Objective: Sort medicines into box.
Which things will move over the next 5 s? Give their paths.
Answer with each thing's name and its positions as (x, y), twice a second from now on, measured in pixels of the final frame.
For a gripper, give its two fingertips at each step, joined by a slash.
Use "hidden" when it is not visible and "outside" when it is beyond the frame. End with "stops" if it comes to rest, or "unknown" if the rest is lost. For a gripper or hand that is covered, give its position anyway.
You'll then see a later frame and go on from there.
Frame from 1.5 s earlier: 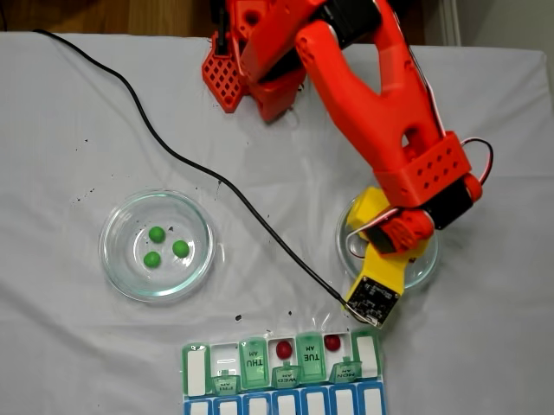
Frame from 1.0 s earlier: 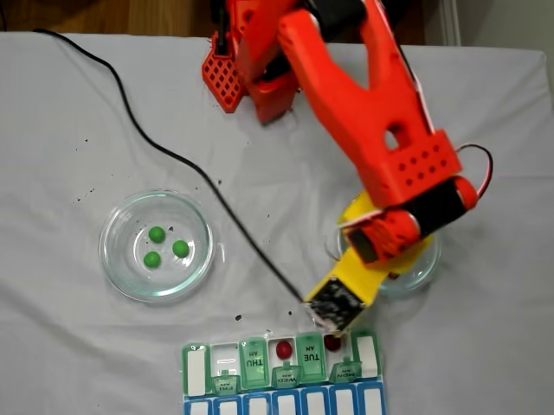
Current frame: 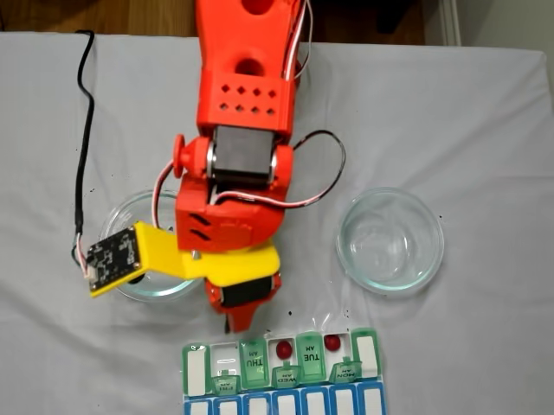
gripper: (231, 313)/(234, 324) (222, 322)/(227, 333) (221, 344)/(225, 354) (219, 360)/(223, 370) (218, 366)/(223, 376) (220, 364)/(233, 384) (215, 323)/(215, 325) (194, 293)/(194, 293) (187, 271)/(187, 271) (176, 248)/(176, 248) (144, 234)/(144, 234)

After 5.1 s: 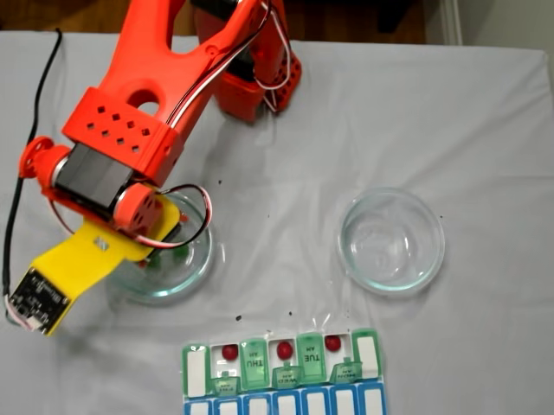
gripper: (150, 229)/(154, 232) (160, 235)/(175, 249) (167, 244)/(190, 266) (170, 243)/(191, 264) (175, 245)/(194, 261) (178, 245)/(196, 262) (182, 245)/(200, 261) (186, 248)/(204, 264) (190, 248)/(203, 259) (192, 244)/(201, 252) (192, 244)/(200, 251)

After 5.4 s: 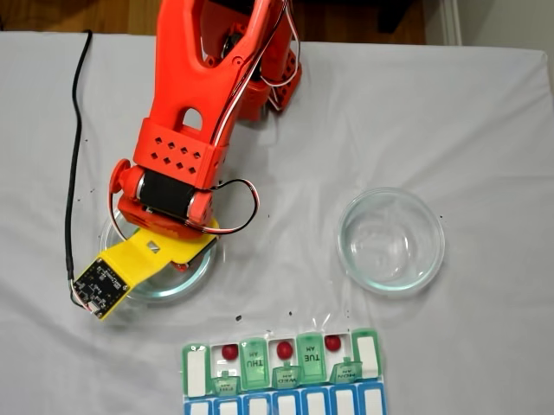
green round pill: hidden hidden hidden hidden hidden (320, 310) hidden hidden hidden hidden (345, 337)
gripper: (193, 245)/(200, 251) (183, 236)/(190, 244) (161, 246)/(168, 255) (250, 284)/(258, 292) (313, 309)/(320, 316) (316, 317)/(323, 325) (322, 334)/(328, 342) (330, 350)/(336, 359) (341, 356)/(348, 364) (337, 336)/(344, 344) (344, 344)/(351, 352)

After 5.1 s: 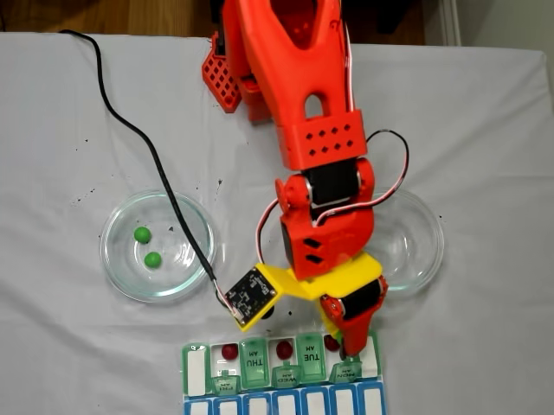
green round pill: (345, 338) (338, 320) (335, 328) (333, 334) (332, 335) (334, 335) (333, 351) (331, 361) stops
gripper: (343, 344)/(350, 352) (336, 328)/(343, 335) (336, 334)/(343, 341) (327, 341)/(333, 349) (329, 344)/(335, 352) (329, 353)/(336, 361) (336, 338)/(353, 352) (333, 327)/(347, 340) (299, 270)/(299, 270) (192, 252)/(192, 252) (164, 261)/(164, 261)

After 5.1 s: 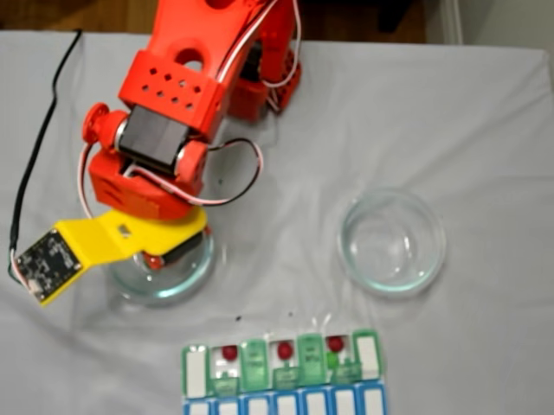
green round pill: hidden (152, 259) hidden hidden hidden hidden hidden hidden hidden (263, 311) (275, 332)
green round pill: hidden hidden hidden hidden hidden hidden (188, 233) (194, 247) (193, 252) stops
gripper: (160, 257)/(160, 258) (158, 235)/(162, 248) (150, 235)/(156, 265) (148, 243)/(154, 275) (145, 249)/(153, 280) (153, 246)/(160, 272) (150, 251)/(157, 277) (150, 252)/(152, 261) (159, 252)/(163, 261) (256, 314)/(261, 322) (273, 343)/(277, 351)

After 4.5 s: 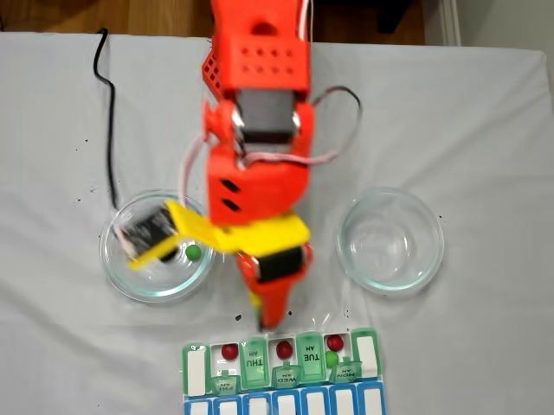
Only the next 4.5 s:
green round pill: (263, 311) (275, 332) (286, 352) (290, 361) (287, 362) (281, 362) stops
gripper: (256, 314)/(261, 322) (273, 343)/(277, 351) (289, 364)/(294, 373) (288, 358)/(293, 367) (285, 371)/(293, 384) (266, 345)/(270, 354) (196, 288)/(196, 288) (168, 232)/(168, 232) (187, 233)/(187, 258) (193, 234)/(194, 267)

